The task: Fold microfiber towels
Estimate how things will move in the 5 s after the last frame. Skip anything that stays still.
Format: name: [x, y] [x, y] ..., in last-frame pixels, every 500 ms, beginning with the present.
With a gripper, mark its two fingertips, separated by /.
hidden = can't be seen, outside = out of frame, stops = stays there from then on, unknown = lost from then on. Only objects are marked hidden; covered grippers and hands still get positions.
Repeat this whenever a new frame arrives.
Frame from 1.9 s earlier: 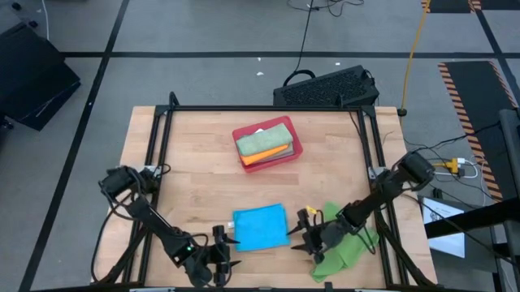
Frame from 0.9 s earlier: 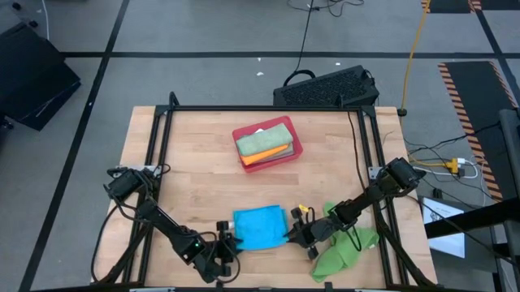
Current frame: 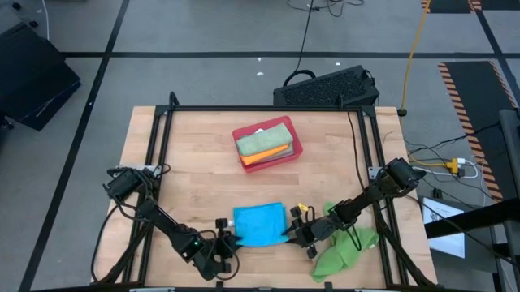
blue microfiber towel: [261, 225] [261, 219] [267, 187] [270, 142] [266, 127] [264, 129] [266, 135] stops
robot's left gripper: [239, 235]/[240, 241] [243, 236]/[243, 237] [250, 195]/[250, 196] [250, 144]/[250, 144] [244, 120]/[245, 121] [243, 129]/[243, 129] [247, 143]/[247, 144] [249, 154]/[249, 155] [249, 150]/[250, 151] [249, 147]/[249, 147] [245, 140]/[246, 141]
robot's right gripper: [284, 242]/[282, 235] [280, 231]/[280, 230] [286, 185]/[286, 184] [292, 134]/[292, 134] [283, 111]/[283, 111] [282, 121]/[282, 121] [283, 126]/[283, 126] [285, 133]/[285, 133] [289, 131]/[289, 131] [287, 129]/[287, 129] [284, 124]/[284, 124]

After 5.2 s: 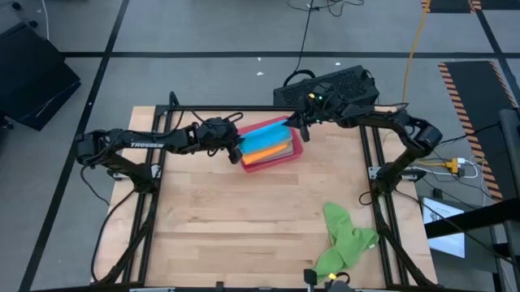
robot's left gripper: [244, 138]/[244, 139] [243, 137]/[245, 141] [241, 134]/[246, 141] [241, 133]/[247, 142] [238, 124]/[245, 133] [252, 134]/[258, 143] [252, 145]/[258, 153] [255, 137]/[261, 147] [261, 144]/[265, 152] [264, 146]/[266, 152] [262, 138]/[266, 144]
robot's right gripper: [282, 122]/[282, 122] [281, 126]/[281, 124] [283, 114]/[285, 108] [270, 126]/[270, 126] [270, 135]/[270, 135] [270, 135]/[270, 135] [272, 138]/[272, 138] stops

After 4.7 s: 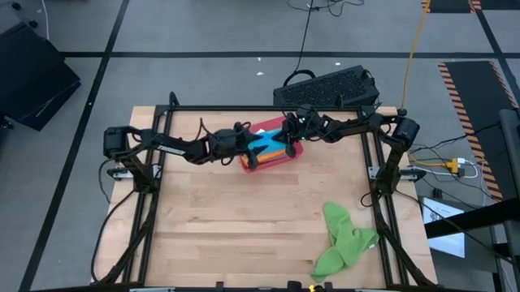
robot's left gripper: [264, 137]/[268, 146] [263, 143]/[265, 146] [263, 146]/[263, 147] [263, 145]/[264, 147] [264, 146]/[264, 148] [261, 142]/[262, 145] [262, 143]/[264, 147] [262, 145]/[262, 146] [260, 141]/[262, 146] [258, 148]/[258, 148] [257, 150]/[258, 150]
robot's right gripper: [272, 139]/[272, 139] [271, 140]/[271, 140] [272, 134]/[272, 134] [264, 136]/[264, 136] [262, 144]/[262, 144] [264, 145]/[264, 145] stops

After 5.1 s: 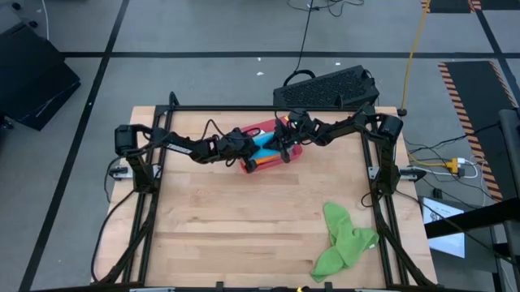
robot's left gripper: [257, 150]/[257, 150] [257, 152]/[257, 152] [259, 150]/[259, 150] [259, 147]/[259, 147] [257, 141]/[257, 141] [257, 159]/[257, 160] [256, 183]/[256, 185] [264, 195]/[264, 196] [261, 208]/[261, 210] [257, 214]/[258, 215] [258, 212]/[258, 213]
robot's right gripper: [266, 149]/[266, 149] [267, 150]/[267, 150] [266, 148]/[266, 148] [264, 144]/[264, 144] [265, 138]/[265, 138] [276, 160]/[276, 160] [297, 194]/[297, 194] [324, 225]/[323, 220] [340, 241]/[338, 232] [338, 236]/[338, 235] [336, 236]/[335, 235]

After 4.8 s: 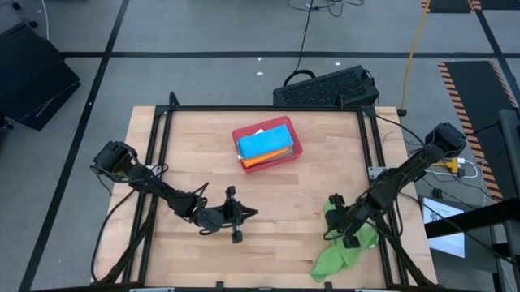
green microfiber towel: [344, 243] [344, 243] [344, 243] [344, 243] [336, 241] [316, 236] [298, 227] [293, 223] [293, 223] [295, 220] [295, 217]
robot's left gripper: [258, 212]/[258, 213] [258, 212]/[258, 213] [258, 210]/[258, 211] [258, 210]/[258, 211] [258, 210]/[258, 211] [259, 210]/[259, 211] [262, 205]/[263, 214] [269, 198]/[270, 210] [284, 205]/[284, 216] [283, 213]/[283, 216] [278, 213]/[278, 218]
robot's right gripper: [330, 230]/[330, 230] [352, 244]/[351, 236] [345, 247]/[344, 237] [328, 267]/[323, 258] [319, 274]/[315, 269] [296, 247]/[295, 247] [283, 213]/[282, 213] [283, 212]/[283, 212] [284, 210]/[284, 209] [286, 208]/[286, 207] [289, 203]/[289, 203]

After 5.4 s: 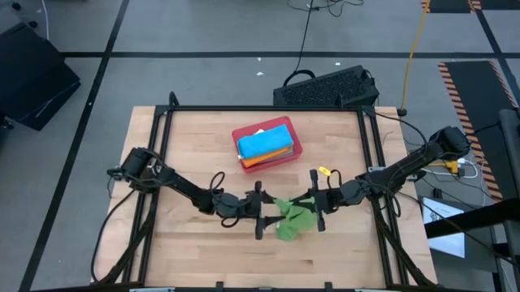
green microfiber towel: [294, 217] [291, 217] [288, 217] [289, 217] [290, 217] [287, 219] [281, 221] [275, 214] [269, 207] [262, 207] [256, 212]
robot's left gripper: [285, 203]/[286, 218] [283, 205]/[283, 206] [277, 203]/[277, 204] [276, 206]/[276, 206] [276, 203]/[277, 207] [276, 196]/[279, 207] [268, 205]/[268, 205] [256, 206]/[256, 207] [251, 188]/[251, 188] [255, 199]/[255, 200] [236, 219]/[236, 219]
robot's right gripper: [289, 203]/[289, 202] [292, 204]/[292, 201] [282, 210]/[283, 196] [273, 209]/[272, 198] [273, 200]/[273, 199] [271, 203]/[271, 203] [286, 219]/[284, 213] [286, 223]/[285, 212] [285, 226]/[283, 217] [286, 238]/[284, 233] [281, 220]/[281, 211]

